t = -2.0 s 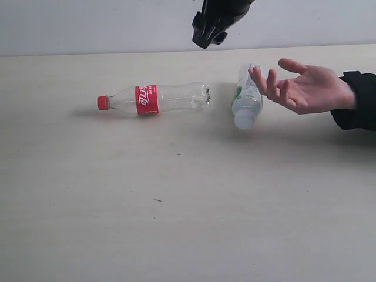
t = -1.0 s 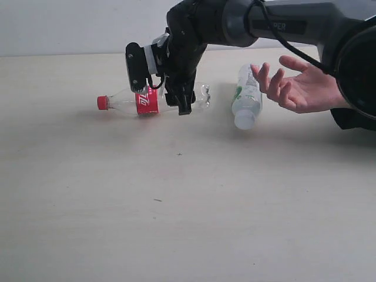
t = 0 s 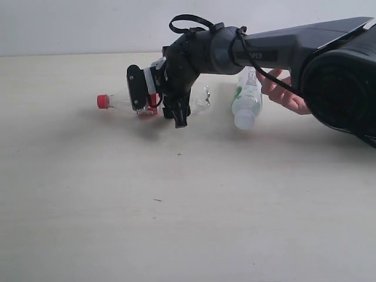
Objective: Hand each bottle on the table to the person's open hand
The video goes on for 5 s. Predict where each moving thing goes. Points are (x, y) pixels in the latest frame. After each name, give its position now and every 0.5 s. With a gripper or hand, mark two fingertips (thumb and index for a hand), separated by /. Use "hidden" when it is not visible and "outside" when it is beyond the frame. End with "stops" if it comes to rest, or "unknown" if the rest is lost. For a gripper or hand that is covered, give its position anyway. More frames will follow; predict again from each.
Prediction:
clear cola bottle with red cap and label: (156, 100) (166, 52) (207, 34) (275, 46) (323, 77) (308, 103) (297, 104) (292, 99) (292, 100) stops
person's hand: (284, 61)/(257, 70) (283, 59)/(257, 70) (282, 60)/(252, 76) (280, 62)/(245, 86) (279, 65)/(244, 88) (282, 72)/(247, 90) (286, 75)/(249, 86) (289, 76)/(250, 82) (291, 76)/(250, 82) (293, 76)/(252, 82) (297, 76)/(253, 82)
robot's right gripper: (171, 114)/(166, 84) (161, 98)/(163, 77) (202, 46)/(226, 29) (253, 53)/(286, 38) (324, 92)/(359, 82) (285, 115)/(314, 108) (286, 119)/(313, 110) (277, 110)/(304, 102) (276, 112)/(306, 102) (270, 114)/(313, 100) (269, 112)/(311, 99)

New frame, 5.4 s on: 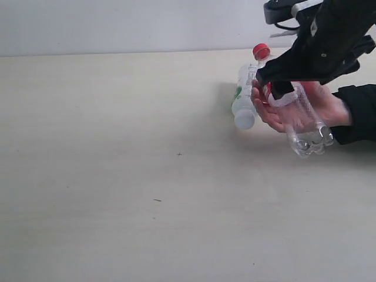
clear cola bottle with red cap and label: (292, 102) (327, 70) hidden hidden hidden hidden hidden hidden hidden hidden hidden
person's hand: (301, 75)/(254, 82) (324, 29)/(288, 50) outside outside outside outside outside outside outside outside (321, 23)/(270, 44)
robot's right gripper: (276, 93)/(320, 79) (316, 63)/(350, 52) outside stops

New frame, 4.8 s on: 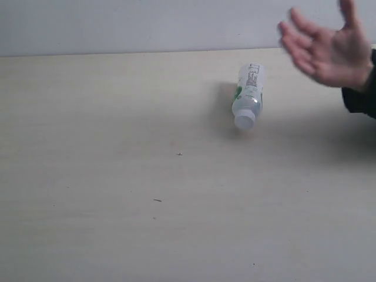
white-capped bottle with green and white label: (248, 96) (248, 96) (248, 96) (248, 96) (248, 96) (248, 96) (248, 96) (248, 96) (248, 96) (248, 94) (241, 75)
person's hand: (345, 0)/(292, 10) (286, 58)/(237, 95) (286, 60)/(239, 97) (287, 63)/(241, 98) (284, 67)/(243, 99) (278, 74)/(243, 100) (275, 79)/(244, 101) (273, 81)/(244, 101) stops
robot's right gripper: outside outside outside outside (239, 18)/(282, 18) (235, 55)/(275, 53) (234, 57)/(271, 62) (236, 66)/(272, 71) (234, 79)/(269, 84) (235, 81)/(261, 84) (228, 67)/(254, 71)

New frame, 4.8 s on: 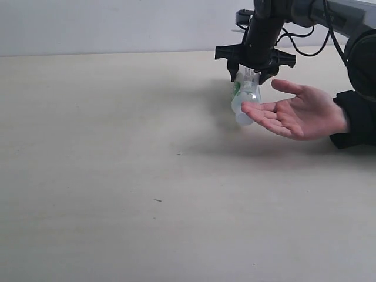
white-capped bottle with green and white label: (247, 92) (233, 51) (235, 38) (257, 31) (298, 50) (325, 105) (314, 118) (314, 117) (314, 117) (317, 121) (323, 141)
person's hand: (273, 83)/(243, 103) (272, 83)/(242, 104) (272, 80)/(240, 102) (274, 77)/(241, 99) (277, 75)/(243, 97) (279, 77)/(247, 97) (284, 79)/(250, 97) (288, 79)/(255, 90) (289, 79)/(256, 88) (290, 79)/(256, 89) (294, 86)/(257, 116)
robot's right gripper: (233, 79)/(260, 82) (218, 34)/(245, 40) (204, 15)/(233, 21) (227, 5)/(262, 6) (269, 39)/(308, 36) (290, 92)/(327, 85) (285, 104)/(319, 96) (283, 101)/(317, 93) (283, 100)/(318, 93) (279, 101)/(321, 92) (280, 101)/(325, 90)

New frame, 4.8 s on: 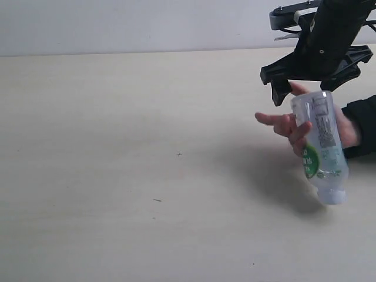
white-capped bottle with green and white label: (321, 145) (326, 136) (356, 146) hidden hidden hidden hidden hidden hidden hidden hidden
person's hand: (290, 84)/(256, 115) (298, 89)/(257, 116) (301, 114)/(298, 146) outside outside outside outside outside outside outside outside
robot's right gripper: (277, 102)/(323, 91) (286, 100)/(325, 89) (278, 81)/(325, 67) outside outside outside outside outside outside stops

